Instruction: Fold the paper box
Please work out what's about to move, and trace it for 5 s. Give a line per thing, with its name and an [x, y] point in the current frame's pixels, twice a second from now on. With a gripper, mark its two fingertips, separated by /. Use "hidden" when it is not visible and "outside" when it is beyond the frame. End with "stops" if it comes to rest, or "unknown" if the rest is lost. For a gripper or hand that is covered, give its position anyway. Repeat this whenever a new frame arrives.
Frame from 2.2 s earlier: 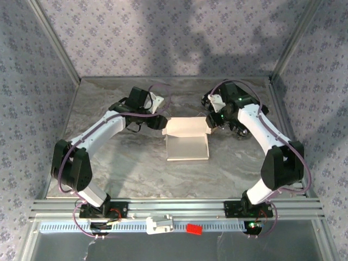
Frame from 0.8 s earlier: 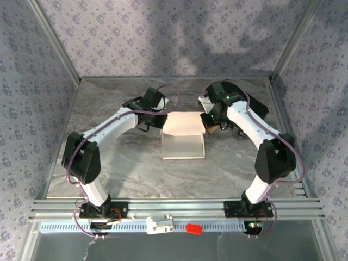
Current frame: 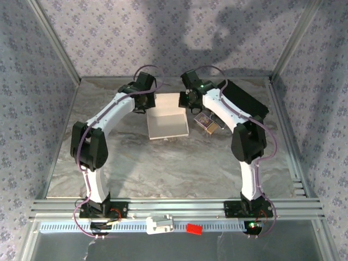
tan cardboard box: [167, 117] [162, 107] [164, 108] [167, 113] [169, 113] [171, 114] [171, 115] [171, 116] [170, 117] stops
robot's left gripper: [146, 104]/[146, 104] [144, 102]/[144, 102] [144, 106]/[145, 106] [148, 110]/[148, 110] [149, 111]/[150, 111] [151, 112]/[151, 112] [151, 112]/[151, 112] [142, 136]/[154, 133] [139, 126]/[148, 120] [150, 126]/[155, 121] [152, 127]/[156, 123]
robot's right gripper: [185, 105]/[185, 105] [180, 103]/[180, 103] [181, 106]/[181, 106] [178, 112]/[187, 114] [182, 108]/[191, 116] [171, 98]/[175, 108] [174, 100]/[175, 104] [179, 120]/[179, 120] [179, 122]/[179, 123] stops

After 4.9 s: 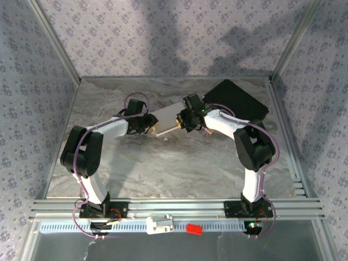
tan cardboard box: [169, 119] [167, 122] [164, 125] [163, 127] stops
robot's left gripper: [152, 127]/[156, 122] [153, 128]/[157, 124] [152, 130]/[154, 127] [145, 136]/[149, 134] [144, 136]/[148, 134] [143, 135]/[147, 133] [141, 134]/[147, 132] [138, 134]/[145, 131] [137, 133]/[146, 129] [144, 132]/[147, 130] [146, 132]/[146, 132]
robot's right gripper: [178, 122]/[179, 124] [178, 123]/[179, 124] [176, 126]/[177, 127] [174, 129]/[181, 137] [181, 112]/[190, 115] [178, 129]/[185, 130] [179, 130]/[183, 130] [180, 126]/[187, 127] [181, 128]/[190, 130] [181, 131]/[186, 132] [183, 133]/[190, 135]

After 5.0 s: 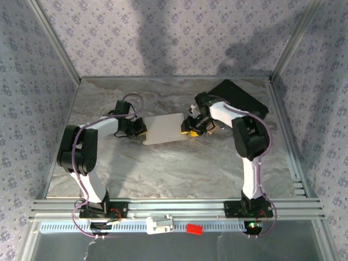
tan cardboard box: [165, 128] [163, 129] [161, 129] [159, 127] [156, 126] [155, 125] [155, 124] [154, 123] [166, 131] [173, 145] [175, 146]
robot's left gripper: [146, 132]/[146, 132] [143, 133]/[143, 133] [141, 132]/[141, 132] [139, 131]/[139, 131] [138, 131]/[138, 131] [136, 132]/[137, 132] [136, 132]/[137, 132] [128, 127]/[133, 125] [151, 128]/[159, 140] [156, 137]/[160, 153] [161, 141]/[164, 156]
robot's right gripper: [182, 133]/[189, 135] [178, 127]/[185, 130] [175, 130]/[181, 134] [173, 125]/[179, 130] [172, 126]/[178, 131] [174, 125]/[180, 130] [166, 121]/[170, 125] [166, 121]/[169, 124] [172, 127]/[175, 132] [179, 141]/[182, 146] [183, 145]/[185, 150]

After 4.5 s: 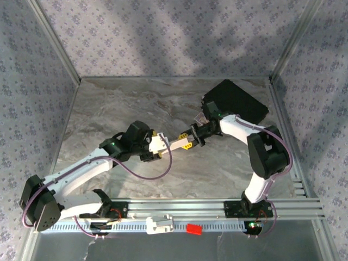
robot's left gripper: [156, 137]/[160, 153] [161, 141]/[164, 156] [165, 142]/[166, 158] [165, 143]/[167, 159] [167, 146]/[168, 155] stops
robot's right gripper: [179, 141]/[182, 147] [183, 145]/[185, 150] [187, 145]/[189, 150] [187, 145]/[189, 150] [187, 144]/[189, 151] [197, 132]/[202, 143] [206, 131]/[212, 129] [202, 140]/[208, 134] [198, 141]/[204, 136] [198, 140]/[201, 137] [199, 140]/[201, 138]

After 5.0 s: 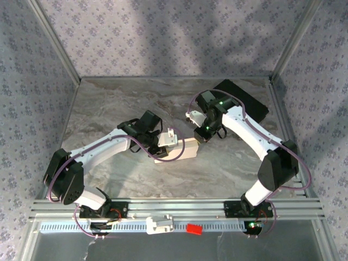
robot's left gripper: [167, 147]/[167, 154] [167, 147]/[168, 153] [167, 146]/[168, 152] [167, 146]/[168, 151] [168, 146]/[169, 151] [163, 138]/[167, 148] [153, 135]/[160, 143] [151, 141]/[155, 145] [150, 143]/[155, 147] [147, 139]/[153, 145] [150, 142]/[153, 145]

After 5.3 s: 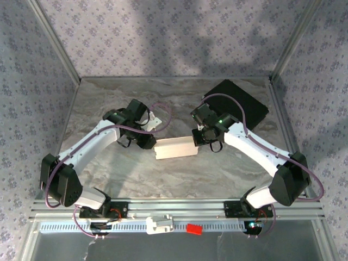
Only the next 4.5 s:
robot's left gripper: [150, 142]/[153, 145] [149, 141]/[152, 144] [150, 142]/[152, 143] [152, 143]/[152, 143] [153, 139]/[153, 139] [154, 139]/[154, 139] [156, 139]/[156, 139] [157, 139]/[157, 139] [157, 139]/[157, 139] [157, 143]/[157, 143]

